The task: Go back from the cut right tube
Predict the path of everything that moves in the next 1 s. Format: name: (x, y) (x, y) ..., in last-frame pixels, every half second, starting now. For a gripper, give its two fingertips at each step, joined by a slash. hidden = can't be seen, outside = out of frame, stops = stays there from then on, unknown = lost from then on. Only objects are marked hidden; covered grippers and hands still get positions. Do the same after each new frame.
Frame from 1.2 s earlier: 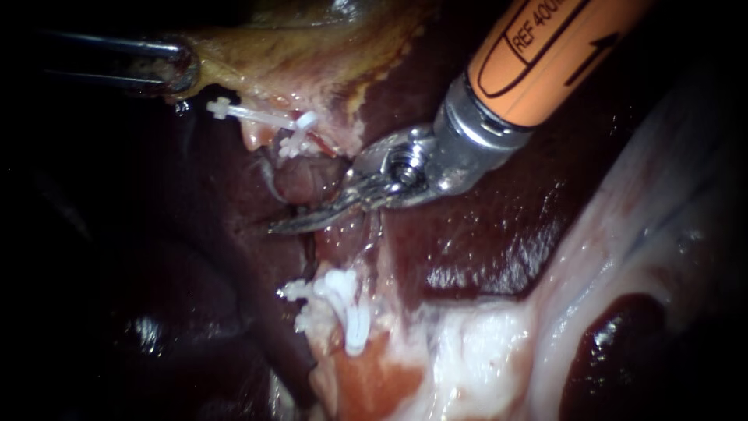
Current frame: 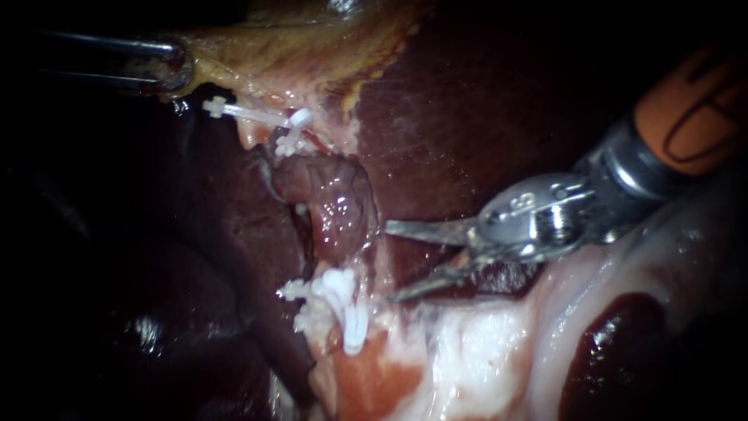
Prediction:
yellow-green gallbladder: (302, 54) (316, 59) (351, 72)
left gripper: (191, 56)/(187, 84) (213, 65)/(209, 93) (269, 87)/(264, 113)
right gripper (surgical scissors): (386, 227)/(389, 299) (447, 195)/(451, 273) (455, 193)/(458, 269)

